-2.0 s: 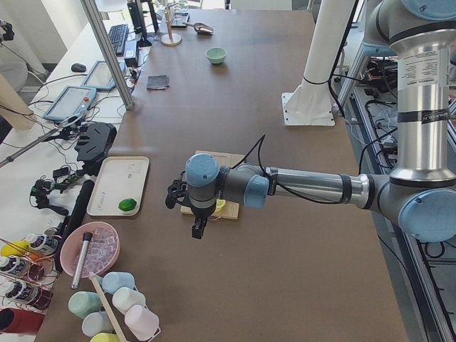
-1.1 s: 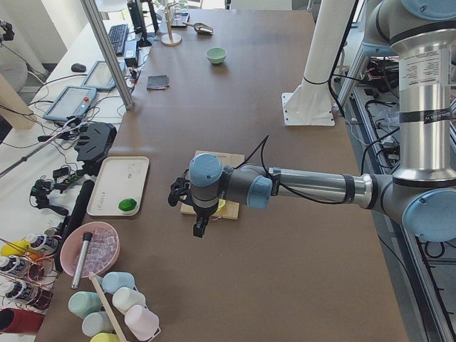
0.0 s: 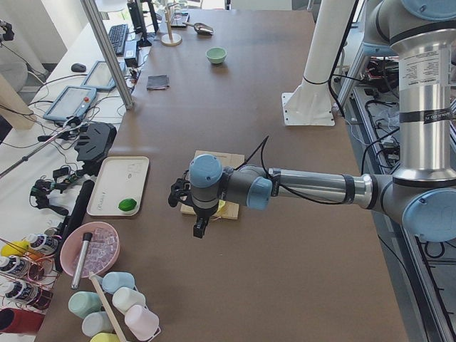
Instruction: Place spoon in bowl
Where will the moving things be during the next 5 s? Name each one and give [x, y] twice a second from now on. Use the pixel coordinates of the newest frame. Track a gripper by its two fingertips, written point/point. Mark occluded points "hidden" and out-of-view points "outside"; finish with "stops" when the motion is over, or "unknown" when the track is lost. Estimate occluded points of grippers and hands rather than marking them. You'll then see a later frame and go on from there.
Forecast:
white spoon: hidden hidden hidden [218, 170] [218, 170] [218, 170] [218, 170] [218, 170] [218, 170] [217, 153] [218, 128]
green bowl: [216, 56] [216, 56] [216, 56] [216, 56] [216, 56] [216, 56] [218, 62] [223, 77] [234, 95] [241, 105] [237, 108]
robot's left gripper: [201, 233]/[210, 209] [197, 223]/[206, 201] [195, 195]/[205, 176] [201, 171]/[210, 154] [205, 164]/[214, 148] [209, 165]/[218, 151] [213, 166]/[222, 154] [210, 166]/[219, 158] [209, 172]/[217, 166] [214, 160]/[215, 159] [211, 124]/[212, 124]
robot's right gripper: [230, 11]/[229, 6] [229, 13]/[228, 7] [229, 24]/[226, 19] [230, 38]/[227, 34] [221, 49]/[219, 44] [220, 55]/[219, 51] [219, 58]/[219, 58] [224, 73]/[224, 72] [236, 91]/[236, 90] [245, 102]/[245, 101] [242, 104]/[242, 103]

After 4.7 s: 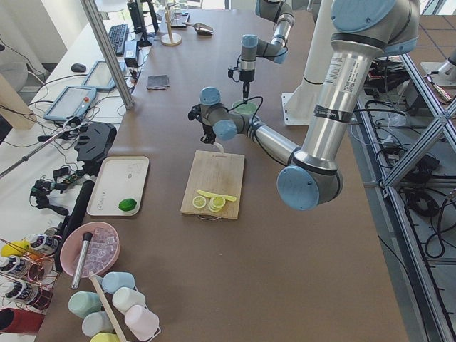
white spoon: [216, 145] [219, 115] [222, 108] [225, 105] stops
green bowl: [244, 110] [232, 107] stops
robot's left gripper: [212, 145]/[213, 144] [212, 113]/[213, 112] [221, 96]/[222, 95] [221, 95]/[221, 94] [209, 104]/[214, 92] [176, 147]/[186, 134] [158, 191]/[173, 175] [171, 223]/[187, 203] [180, 234]/[192, 213] [179, 239]/[190, 217] [179, 233]/[190, 211]
robot's right gripper: [246, 105]/[246, 104] [237, 101]/[237, 101] [230, 93]/[231, 89] [227, 70]/[228, 65] [224, 63]/[225, 58] [219, 48]/[219, 42] [220, 30]/[219, 25] [227, 18]/[225, 12] [228, 14]/[227, 9] stops

